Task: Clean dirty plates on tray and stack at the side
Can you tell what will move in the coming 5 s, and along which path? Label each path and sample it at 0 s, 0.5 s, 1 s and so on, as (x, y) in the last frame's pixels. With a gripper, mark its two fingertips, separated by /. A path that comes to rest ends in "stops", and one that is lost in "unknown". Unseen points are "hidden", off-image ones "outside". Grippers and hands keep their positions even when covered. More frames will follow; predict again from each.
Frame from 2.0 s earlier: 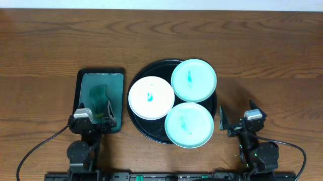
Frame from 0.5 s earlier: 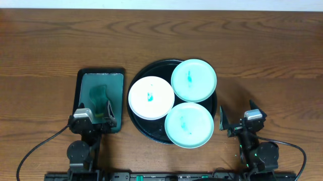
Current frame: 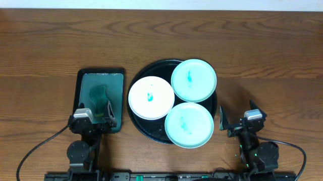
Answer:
robot's left gripper: (84, 104)/(108, 102) (84, 104)/(108, 102) (84, 104)/(108, 102) (94, 109)/(115, 105) (91, 96)/(114, 88) (90, 99)/(114, 89) (91, 99)/(114, 89) (91, 94)/(114, 84) (89, 92)/(113, 82) (89, 92)/(113, 82) (86, 93)/(111, 83)
robot's right gripper: (221, 106)/(248, 101) (221, 106)/(248, 101) (221, 106)/(248, 101) (221, 106)/(248, 101) (221, 106)/(248, 101) (221, 106)/(248, 101) (220, 105)/(248, 98) (214, 91)/(240, 80) (192, 73)/(213, 66) (178, 75)/(200, 73) (162, 88)/(185, 82)

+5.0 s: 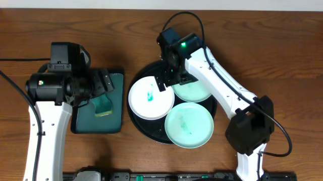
robot's left gripper: (86, 93)/(111, 83) (82, 94)/(108, 82) (77, 97)/(102, 85) (76, 97)/(102, 85) (76, 97)/(102, 84) (76, 97)/(102, 84) (76, 97)/(102, 84) (79, 94)/(97, 85) (79, 91)/(94, 84) (95, 96)/(108, 92) (96, 105)/(108, 99)
robot's right gripper: (162, 88)/(185, 82) (161, 87)/(185, 82) (161, 100)/(177, 98) (162, 102)/(172, 101) (159, 99)/(172, 97) (164, 96)/(175, 94) (167, 100)/(174, 99) (172, 98)/(172, 98) stops

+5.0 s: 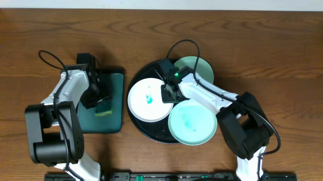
green and yellow sponge: (102, 102) (102, 102) (102, 102) (102, 102) (102, 101) (101, 99) (95, 89) (87, 72) (84, 65) (84, 65) (89, 77)
robot's left gripper: (96, 105)/(108, 99) (92, 95)/(104, 90) (98, 102)/(106, 99) (99, 100)/(104, 98) (97, 102)/(107, 98) (101, 101)/(102, 100) (89, 82)/(90, 81) (81, 69)/(83, 69) (81, 69)/(82, 68) (81, 69)/(82, 68) (84, 74)/(85, 74)

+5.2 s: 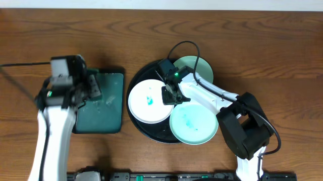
green and yellow sponge: (92, 84) (115, 95) (145, 96) (147, 100) (161, 99) (155, 96) (150, 93) (151, 92) (153, 92) (147, 94) (145, 94)
white plate: (151, 101) (151, 101) (151, 101) (151, 101) (153, 102) (148, 99) (143, 96) (142, 94) (141, 96) (135, 99) (134, 99)
mint green plate: (191, 77) (191, 77) (191, 77) (191, 77) (193, 78) (189, 77) (185, 76) (185, 76) (184, 78) (176, 75) (174, 76)
mint green plate: (194, 122) (194, 122) (194, 122) (194, 122) (196, 123) (189, 122) (183, 120) (180, 121) (179, 122) (177, 119) (176, 120)
round black tray: (171, 101) (171, 101) (171, 101) (171, 101) (173, 102) (168, 100) (163, 98) (162, 98) (161, 98) (156, 99) (155, 99)
rectangular black water basin: (98, 101) (98, 101) (98, 101) (98, 101) (98, 101) (96, 101) (94, 101) (93, 101) (93, 101) (87, 101) (82, 102)
robot's left gripper: (91, 88)/(93, 88) (112, 95)/(113, 94) (143, 96)/(144, 96) (148, 99)/(148, 99) (163, 100)/(164, 100) (157, 96)/(158, 96) (145, 90)/(146, 90) (149, 90)/(150, 90) (153, 90)/(154, 90) (135, 95)/(136, 94) (140, 94)/(141, 94)
robot's right gripper: (173, 101)/(173, 101) (173, 101)/(173, 101) (173, 101)/(173, 101) (173, 101)/(173, 101) (175, 102)/(175, 102) (175, 102)/(175, 102) (162, 98)/(162, 98) (162, 99)/(162, 99) (162, 100)/(162, 100) (155, 103)/(155, 103) (155, 103)/(155, 103)

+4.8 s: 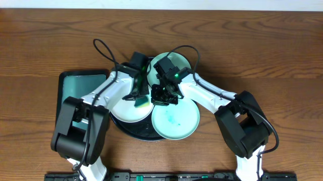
green and yellow sponge: (142, 95) (149, 94) (142, 97) (129, 97) (131, 93) (129, 93) (127, 92) (125, 92) (112, 98) (99, 104) (96, 106)
white plate: (132, 101) (137, 96) (137, 97) (138, 97) (139, 95) (139, 95) (139, 95) (139, 96) (139, 97) stops
mint green plate: (170, 73) (181, 79) (181, 79) (181, 79) (183, 82) stops
mint green plate: (176, 117) (176, 124) (177, 124) (177, 124) (174, 126) (173, 127) (173, 127) (173, 127) (174, 127) stops
round black tray: (152, 99) (158, 100) stops
robot's left gripper: (137, 94)/(138, 94) (149, 93)/(150, 93) (138, 96)/(139, 96) (124, 97)/(125, 97) (131, 91)/(131, 91) (150, 94)/(151, 93) (135, 98)/(136, 98) (121, 90)/(122, 90) (89, 95)/(90, 94) (94, 104)/(95, 103) (84, 99)/(101, 90)
robot's right gripper: (155, 103)/(155, 103) (159, 102)/(159, 102) stops

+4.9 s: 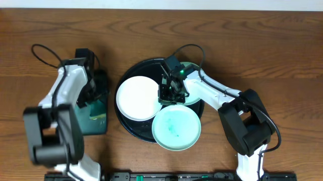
white plate: (139, 99) (139, 98) (141, 98) (141, 98) (141, 98) (141, 98) (140, 98) (147, 93) (155, 86) (163, 90) (155, 83)
robot's left gripper: (86, 104)/(103, 95) (74, 100)/(94, 88) (73, 100)/(93, 88) (73, 100)/(93, 88) (73, 100)/(93, 88) (73, 101)/(93, 88) (75, 100)/(95, 88) stops
robot's right gripper: (162, 103)/(162, 103) (161, 96)/(161, 96) (170, 88)/(171, 89) (164, 91)/(169, 91) (160, 97)/(167, 98) (159, 98)/(164, 99) (161, 99)/(161, 99) (167, 86)/(167, 86) (173, 79)/(173, 79) (183, 83)/(183, 83) (174, 61)/(174, 61)

